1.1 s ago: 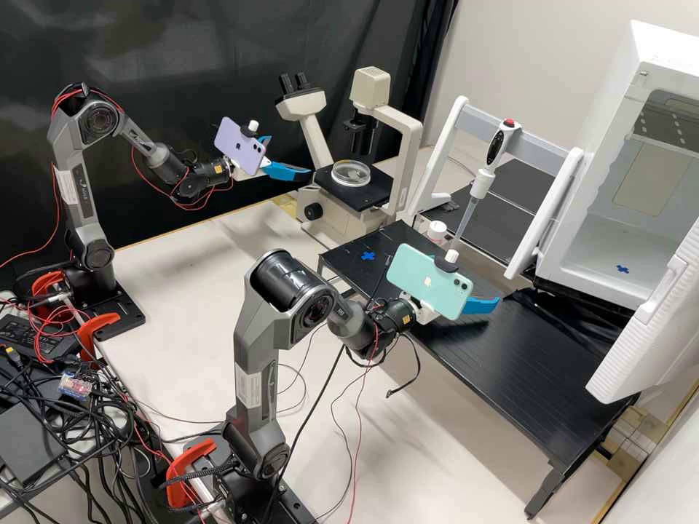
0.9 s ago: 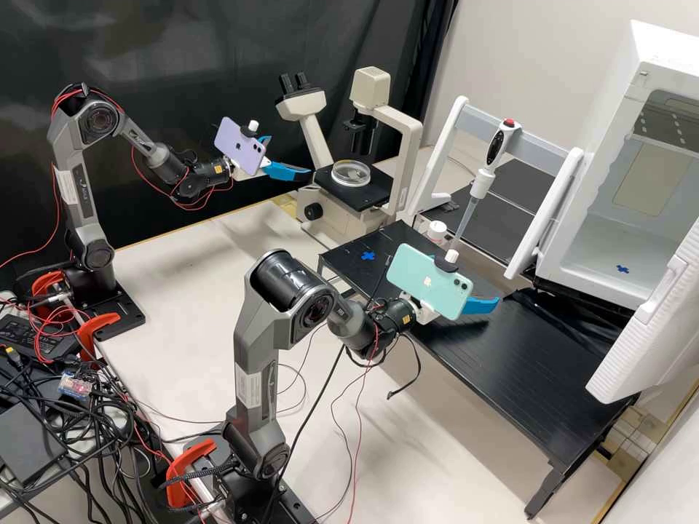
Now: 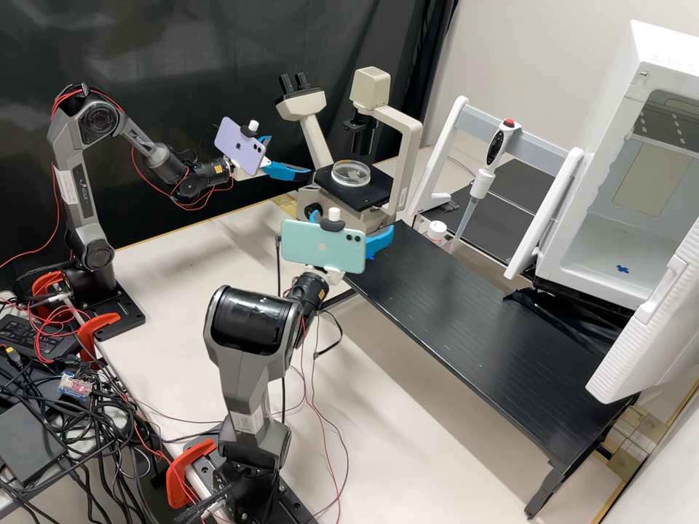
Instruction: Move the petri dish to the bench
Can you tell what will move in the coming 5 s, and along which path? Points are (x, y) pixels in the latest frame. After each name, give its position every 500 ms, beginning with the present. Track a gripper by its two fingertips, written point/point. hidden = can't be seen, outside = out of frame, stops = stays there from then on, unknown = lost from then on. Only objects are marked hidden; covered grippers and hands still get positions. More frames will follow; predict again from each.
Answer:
robot's right gripper: (392, 230)/(326, 213) (358, 180)/(294, 176) (355, 164)/(294, 161) (372, 159)/(314, 154) (379, 173)/(324, 165) (371, 174)/(336, 167) (375, 176)/(339, 169) (380, 180)/(345, 173) (387, 189)/(352, 181) (386, 195)/(351, 187) (380, 187)/(344, 178)

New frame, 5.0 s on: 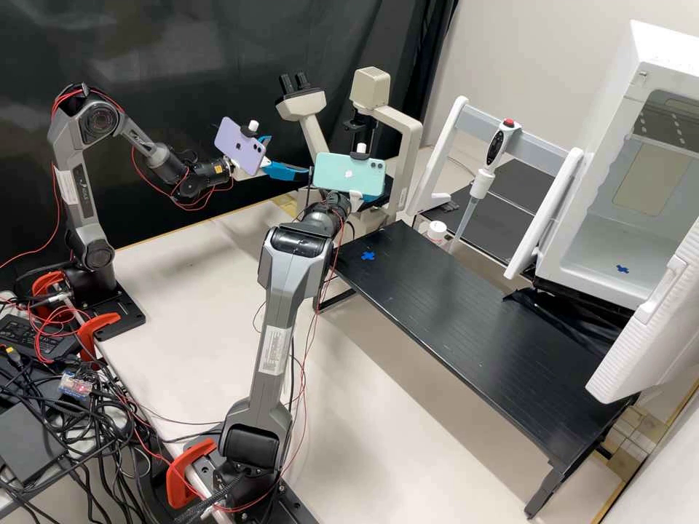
clear petri dish: hidden hidden hidden hidden hidden hidden (381, 235) (371, 245) stops
robot's right gripper: (380, 187)/(344, 178) (371, 182)/(335, 175) (374, 166)/(337, 159) (375, 189)/(338, 182) (379, 194)/(342, 186) (392, 204)/(354, 194) (404, 242)/(366, 229) (392, 250)/(352, 238) (395, 252)/(355, 240) (394, 254)/(355, 243) (399, 255)/(336, 240)

